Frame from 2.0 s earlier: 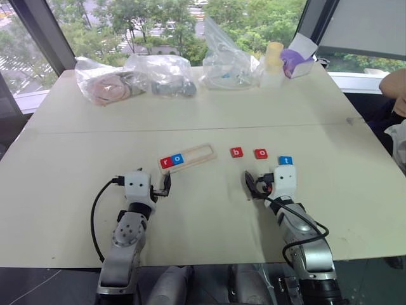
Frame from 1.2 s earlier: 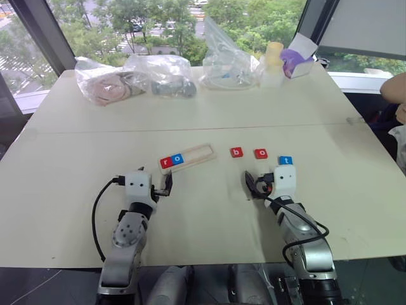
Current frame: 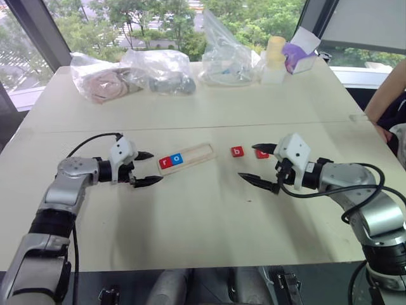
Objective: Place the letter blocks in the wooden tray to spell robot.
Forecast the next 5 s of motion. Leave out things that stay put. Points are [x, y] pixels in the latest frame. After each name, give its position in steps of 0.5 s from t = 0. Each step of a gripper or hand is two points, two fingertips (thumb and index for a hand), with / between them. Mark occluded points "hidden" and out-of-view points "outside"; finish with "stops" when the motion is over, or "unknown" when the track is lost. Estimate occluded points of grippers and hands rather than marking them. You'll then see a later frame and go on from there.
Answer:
wooden tray: [187, 159] [188, 158] [189, 157] [189, 157] [189, 157] [194, 166] [203, 180] [210, 192] [211, 196] stops
red letter r block: [166, 163] [166, 162] [168, 162] [168, 161] [168, 161] [173, 169] [180, 181] [186, 191] [186, 195] [186, 197] [184, 198]
blue letter o block: [176, 159] [177, 159] [179, 158] [179, 158] [179, 158] [184, 166] [192, 179] [198, 190] [199, 194] stops
left gripper: [154, 156]/[164, 177] [160, 153]/[168, 173] [165, 153]/[172, 173] [168, 152]/[175, 172] [169, 151]/[176, 172] [174, 159]/[180, 180] [183, 171]/[186, 193] [190, 182]/[192, 205] [191, 185]/[192, 209] [186, 187]/[189, 216] [169, 193]/[174, 221]
right gripper: [251, 147]/[237, 173] [250, 148]/[236, 174] [251, 149]/[237, 175] [252, 149]/[237, 176] [252, 149]/[238, 176] [252, 148]/[237, 175] [251, 147]/[237, 174] [249, 146]/[235, 173] [248, 147]/[234, 174] [244, 147]/[231, 173] [236, 145]/[225, 164]

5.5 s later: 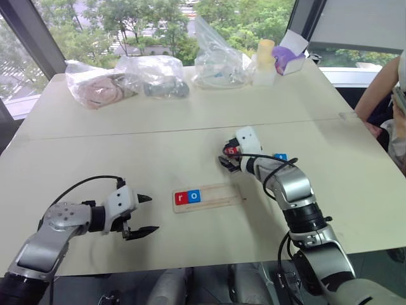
red letter b block: [231, 151] [232, 156] [258, 187] [257, 189] [258, 191] [246, 187] [213, 190] [205, 194] stops
left gripper: [152, 199]/[159, 227] [152, 184]/[162, 211] [162, 180]/[171, 208] [165, 179]/[173, 207] [166, 180]/[174, 209] [165, 181]/[174, 210] [165, 181]/[174, 210] [167, 185]/[176, 215] [167, 182]/[177, 211] [167, 181]/[178, 210] [170, 181]/[180, 210]
right gripper: [228, 143]/[218, 156] [229, 150]/[226, 160] [258, 180]/[251, 191] [259, 180]/[256, 201] [257, 178]/[257, 205] [246, 181]/[247, 194] [212, 184]/[214, 198] [205, 187]/[206, 201] [206, 185]/[207, 201] [214, 166]/[212, 192] [252, 131]/[237, 148]

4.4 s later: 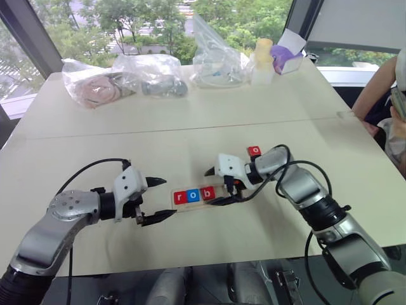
red letter o block: [254, 151] [254, 151] [253, 151] [251, 155] [264, 190] [264, 190] [264, 190] [252, 187] [230, 190] [222, 190] [222, 190]
left gripper: [167, 181]/[177, 210] [169, 181]/[180, 210] [171, 182]/[182, 210] [173, 180]/[183, 209] [178, 182]/[188, 210] [178, 180]/[188, 208] stops
right gripper: [204, 175]/[206, 203] [252, 130]/[235, 147] [250, 136]/[242, 151] [251, 147]/[246, 157] [261, 182]/[252, 193] [272, 172]/[260, 198] [263, 175]/[263, 201] [251, 180]/[250, 194] [228, 183]/[227, 197] [218, 180]/[219, 202] [224, 164]/[226, 191]
human hand on the right: [405, 119]/[391, 104] [403, 115]/[398, 105] [403, 115]/[393, 96] [405, 112]/[396, 94] [403, 115]/[393, 95] [403, 118]/[389, 97] [402, 117]/[388, 95] [401, 117]/[385, 95] [402, 118]/[386, 95] stops

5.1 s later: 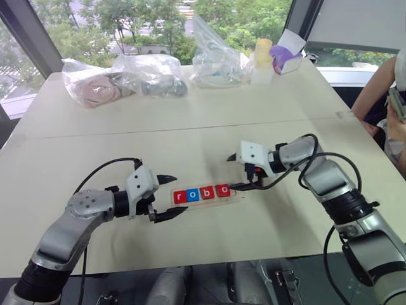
red letter o block: [223, 190] [221, 190] [216, 191] stops
blue letter t block: hidden [276, 157] hidden hidden [276, 157] [275, 158] [272, 164] [268, 183] [265, 191] [263, 190] [242, 184]
right gripper: [226, 160]/[228, 187] [230, 162]/[230, 189] [223, 165]/[223, 191] [235, 156]/[233, 182] [279, 139]/[264, 155] [275, 145]/[265, 159] [272, 156]/[266, 166] [273, 168]/[262, 188] [267, 176]/[265, 200] [259, 181]/[263, 198] [240, 177]/[241, 191]

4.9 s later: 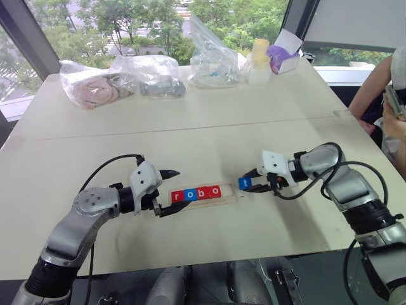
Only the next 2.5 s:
blue letter t block: [245, 183] [231, 186] [226, 189] stops
right gripper: [243, 176]/[244, 190] [229, 179]/[229, 193] [224, 182]/[224, 197] [221, 179]/[223, 203] [222, 173]/[224, 199] [223, 168]/[224, 194]

